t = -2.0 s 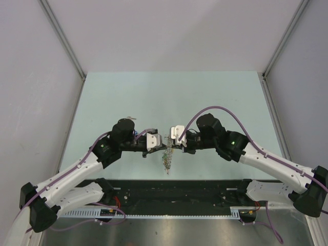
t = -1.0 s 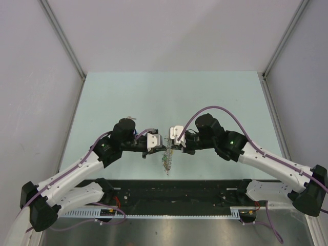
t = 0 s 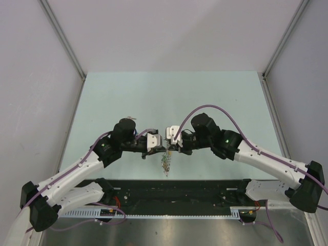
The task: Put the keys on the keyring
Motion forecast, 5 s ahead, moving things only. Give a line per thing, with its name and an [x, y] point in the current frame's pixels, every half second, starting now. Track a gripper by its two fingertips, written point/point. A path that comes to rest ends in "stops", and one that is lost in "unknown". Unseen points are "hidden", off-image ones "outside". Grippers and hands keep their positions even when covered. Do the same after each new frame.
large metal keyring with small loops: [166, 155] [166, 155] [169, 153] [169, 153] [170, 153] [170, 153] [169, 153] [169, 154] [170, 152] [171, 149] [171, 147]
key with yellow tag: [170, 151] [169, 151] [172, 148] [172, 147] [173, 147] [172, 147] [172, 147] [172, 148] [173, 147] [174, 145] [173, 144]
robot's left gripper: [166, 151]/[166, 151] [167, 150]/[167, 150] [168, 147]/[168, 147] [168, 146]/[168, 146] [168, 146]/[168, 146] [168, 146]/[168, 146] [168, 148]/[168, 148] [168, 149]/[168, 149] [169, 147]/[169, 147] [170, 142]/[170, 142] [169, 141]/[169, 141]
robot's right gripper: [168, 149]/[168, 149] [165, 149]/[165, 146] [172, 146]/[172, 142] [174, 147]/[174, 144] [172, 146]/[172, 144] [171, 145]/[171, 145] [171, 145]/[171, 145] [170, 146]/[170, 146] [173, 146]/[173, 146] [174, 146]/[174, 144] [173, 144]/[174, 140]

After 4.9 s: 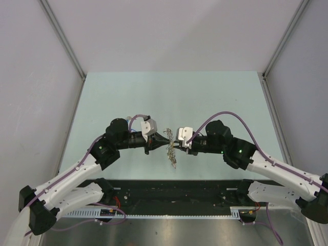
large metal keyring with small loops: [171, 147] [171, 147] [171, 147] [171, 149] [174, 152] [175, 155] [176, 157] [176, 158] [175, 155] [174, 150] [173, 149]
key with yellow tag: [174, 145] [173, 143] [173, 143] [174, 143] [177, 146] [179, 149] [179, 151] [179, 152] [179, 150] [178, 146] [177, 145]
robot's left gripper: [169, 141]/[169, 141] [169, 141]/[169, 141] [170, 141]/[170, 141] [170, 141]/[170, 141] [168, 137]/[169, 143] [171, 145]/[171, 149] [173, 146]/[173, 149] [175, 148]/[175, 148] [174, 145]/[174, 145] [173, 141]/[173, 141] [170, 139]/[170, 139]

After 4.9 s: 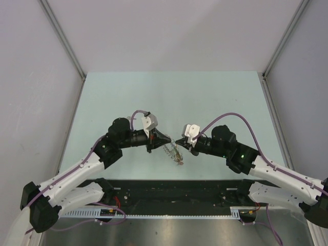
large metal keyring with small loops: [173, 149] [172, 149] [171, 149] [174, 152] [179, 157] [181, 159] [180, 159] [179, 158] [179, 160] [177, 161] [176, 162]
key with yellow tag: [177, 145] [176, 144] [176, 144] [178, 147] [180, 152] [179, 154] stops
robot's left gripper: [170, 139]/[170, 139] [170, 136]/[170, 136] [170, 136]/[170, 136] [167, 135]/[169, 138] [171, 139]/[171, 147] [172, 144]/[173, 154] [174, 146]/[175, 156] [175, 152]/[176, 160] [173, 151]/[174, 160] [173, 147]/[173, 152] [177, 153]/[177, 156]
robot's right gripper: [176, 142]/[176, 142] [174, 141]/[174, 141] [174, 140]/[174, 140] [176, 144]/[176, 144] [178, 148]/[178, 148] [178, 149]/[178, 149] [178, 149]/[178, 149] [178, 148]/[178, 148] [178, 149]/[178, 149] [177, 151]/[177, 151] [177, 152]/[177, 152]

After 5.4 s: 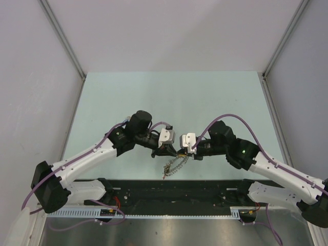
large metal keyring with small loops: [176, 163] [178, 164] [178, 163] [179, 164] [179, 163] [178, 157] [178, 155] [181, 149] [191, 131] [205, 95] [209, 96]
key with yellow tag: [181, 156] [182, 156] [183, 157] [184, 156] [184, 156] [183, 150] [183, 149] [187, 143] [196, 126] [207, 90] hidden
robot's left gripper: [177, 155]/[177, 155] [178, 156]/[178, 157] [178, 157]/[178, 160] [179, 157]/[179, 158] [179, 157]/[179, 157] [178, 150]/[178, 150] [175, 142]/[175, 142] [161, 126]/[171, 139] [123, 112]/[140, 116] [108, 115]/[127, 115] [103, 115]/[122, 115]
robot's right gripper: [177, 153]/[177, 153] [178, 153]/[178, 153] [178, 153]/[178, 153] [179, 153]/[179, 153] [180, 152]/[180, 152] [181, 148]/[181, 148] [182, 146]/[182, 146] [182, 142]/[182, 142] [194, 121]/[194, 121] [208, 83]/[208, 83] [201, 102]/[201, 102]

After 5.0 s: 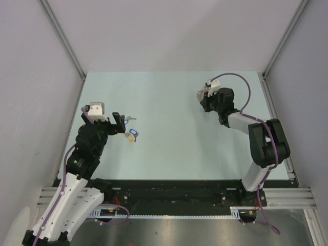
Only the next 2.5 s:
robot's left gripper: [103, 115]/[122, 115] [101, 115]/[121, 115] [97, 119]/[116, 119] [90, 122]/[110, 121] [88, 123]/[108, 121] unknown
robot's right gripper: [201, 102]/[201, 102] [191, 125]/[193, 124] [207, 112]/[224, 109] [243, 116]/[264, 115] [245, 123]/[268, 123] unknown

